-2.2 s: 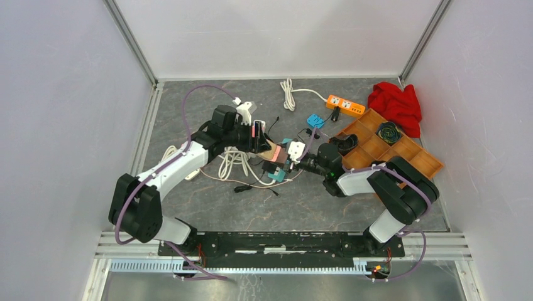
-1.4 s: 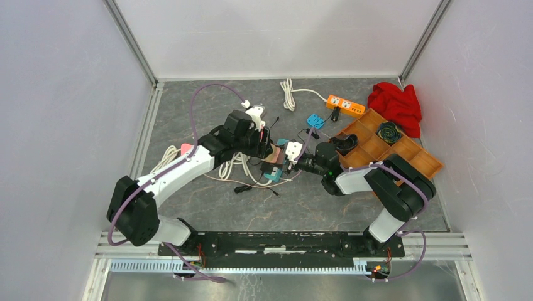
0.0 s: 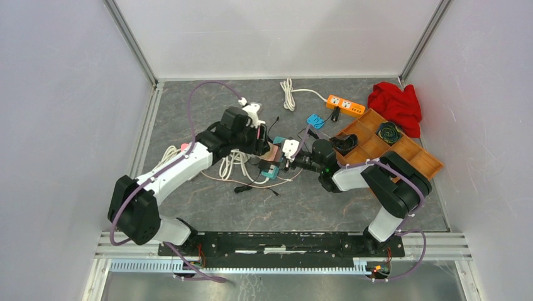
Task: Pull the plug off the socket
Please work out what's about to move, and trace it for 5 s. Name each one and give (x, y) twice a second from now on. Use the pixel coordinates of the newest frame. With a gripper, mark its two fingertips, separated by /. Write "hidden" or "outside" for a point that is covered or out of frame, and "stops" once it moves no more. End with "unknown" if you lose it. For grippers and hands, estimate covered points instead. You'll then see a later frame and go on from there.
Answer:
tan cube plug: (266, 151) (267, 150) (262, 148) (266, 151) (262, 149) (261, 142) (260, 136) (259, 133) (257, 131) (247, 126) (230, 112)
robot's left gripper: (256, 144)/(269, 148) (257, 144)/(271, 148) (254, 143)/(266, 144) (256, 144)/(270, 149) (253, 142)/(265, 144) (256, 144)/(269, 149) (253, 134)/(265, 137) (249, 127)/(261, 130) (247, 126)/(260, 129) (236, 122)/(249, 124) (223, 111)/(236, 111)
robot's right gripper: (270, 160)/(275, 145) (270, 159)/(275, 145) (269, 158)/(273, 144) (268, 160)/(273, 145) (268, 159)/(272, 144) (269, 159)/(273, 145) (270, 159)/(275, 145) (273, 160)/(278, 145) (283, 171)/(290, 152) (290, 159)/(293, 136) (304, 174)/(306, 149)

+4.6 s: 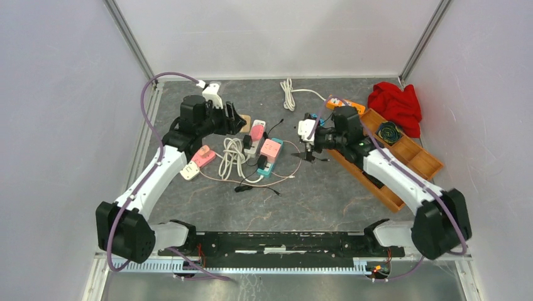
tan cube plug: (242, 124) (225, 108) (207, 101) (198, 101) (191, 102) (185, 105) stops
robot's left gripper: (232, 120)/(245, 122) (219, 106)/(232, 105) (199, 97)/(210, 93) (190, 101)/(199, 94) (186, 103)/(198, 91) (172, 103)/(187, 90) (180, 112)/(194, 103) (210, 132)/(227, 133) (239, 161)/(259, 162) (246, 162)/(269, 166) (250, 158)/(270, 163)
robot's right gripper: (292, 154)/(294, 129) (305, 175)/(306, 150) (307, 175)/(307, 150) (308, 176)/(308, 151) stops

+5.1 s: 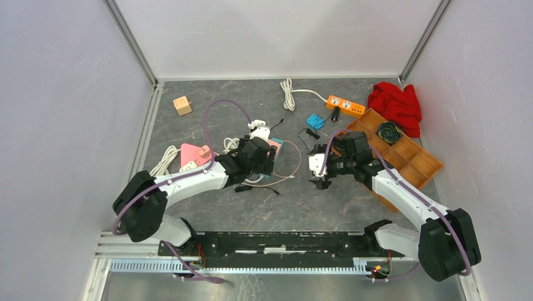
black power adapter: hidden hidden hidden hidden hidden hidden (261, 165) (257, 169) (253, 161) (248, 154) (242, 134)
robot's left gripper: (251, 158)/(270, 163) (258, 160)/(268, 163) (261, 160)/(267, 162) (261, 158)/(268, 160) (261, 156)/(268, 158) (262, 159)/(269, 161) (258, 158)/(265, 161) (262, 171)/(268, 174) (259, 166)/(265, 169) (253, 153)/(259, 156) (243, 126)/(251, 130)

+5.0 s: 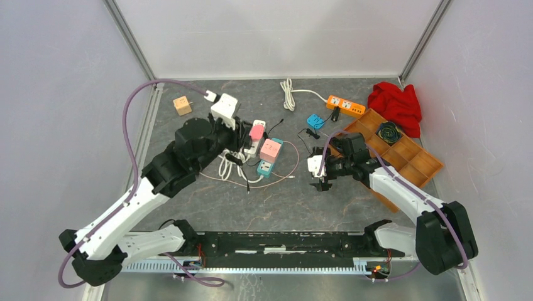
black power adapter: (242, 133) (216, 87) (208, 86) (203, 89) (203, 93) (203, 98) stops
robot's left gripper: (242, 121)/(249, 125) (215, 78)/(222, 79) (207, 80)/(214, 80) (202, 89)/(207, 88) (204, 96)/(208, 94) (197, 101)/(208, 96) (185, 78)/(203, 73) (196, 110)/(215, 109) (213, 146)/(226, 142) (241, 151)/(256, 151) (265, 149)/(288, 156)
robot's right gripper: (310, 183)/(308, 159) (311, 184)/(308, 160) (312, 185)/(308, 161) (312, 186)/(308, 163) (313, 186)/(309, 163) (314, 186)/(310, 162) (313, 182)/(310, 158) (318, 175)/(317, 151) stops

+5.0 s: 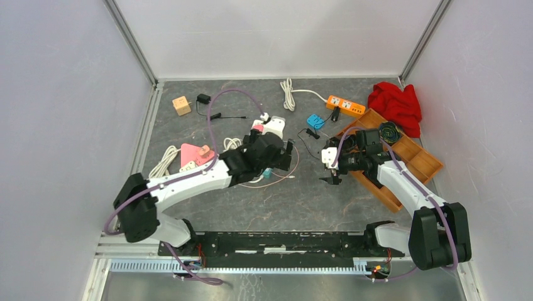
pink cube plug: hidden (271, 151) (270, 151) (269, 152) (269, 152) (269, 153) (270, 155) (276, 153) (278, 151) (278, 149) (283, 145)
teal power strip: (270, 157) (270, 157) (270, 157) (270, 157) (270, 157) (270, 158) (272, 162) (279, 158) (282, 156) (283, 153) (289, 150)
robot's left gripper: (265, 148)/(288, 155) (265, 136)/(287, 143) (263, 139)/(285, 146) (264, 144)/(283, 151) (264, 145)/(281, 152) (266, 147)/(280, 152) (266, 151)/(280, 154) (270, 149)/(283, 151) (271, 148)/(284, 149) (271, 146)/(283, 145) (277, 143)/(289, 141)
robot's right gripper: (319, 178)/(318, 153) (320, 177)/(318, 153) (320, 179)/(318, 154) (320, 179)/(318, 155) (320, 180)/(318, 156) (319, 182)/(317, 158) (311, 180)/(307, 158) (309, 174)/(305, 157) (308, 159)/(308, 139) (293, 162)/(303, 148) (293, 160)/(304, 153)

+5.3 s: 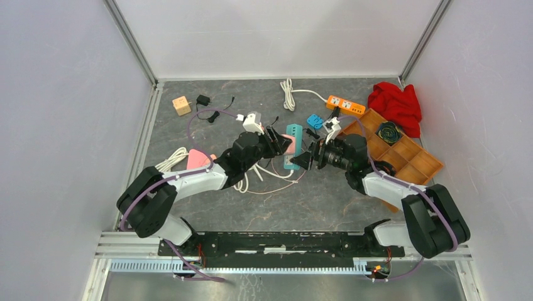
pink cube plug: (286, 143) (291, 145) (296, 145) (296, 145) (295, 146) (294, 148) (300, 140) (304, 135) (287, 130) (260, 121) (242, 120)
teal power strip: (293, 147) (297, 148) (301, 147) (301, 147) (300, 148) (298, 148) (303, 150) (307, 150) (304, 150) (302, 152) (301, 153)
robot's left gripper: (279, 142)/(291, 140) (284, 143)/(296, 141) (288, 142)/(300, 140) (287, 142)/(300, 140) (286, 143)/(299, 141) (284, 146)/(296, 142) (296, 132)/(311, 127) (290, 132)/(307, 130) (279, 124)/(295, 127) (243, 117)/(258, 117) (229, 118)/(244, 117)
robot's right gripper: (291, 159)/(303, 154) (291, 161)/(301, 158) (295, 160)/(299, 160) (296, 160)/(300, 160) (295, 160)/(299, 160) (294, 161)/(298, 161) (302, 163)/(306, 163) (301, 163)/(305, 164) (299, 163)/(302, 163) (297, 167)/(301, 167) (296, 168)/(301, 168)

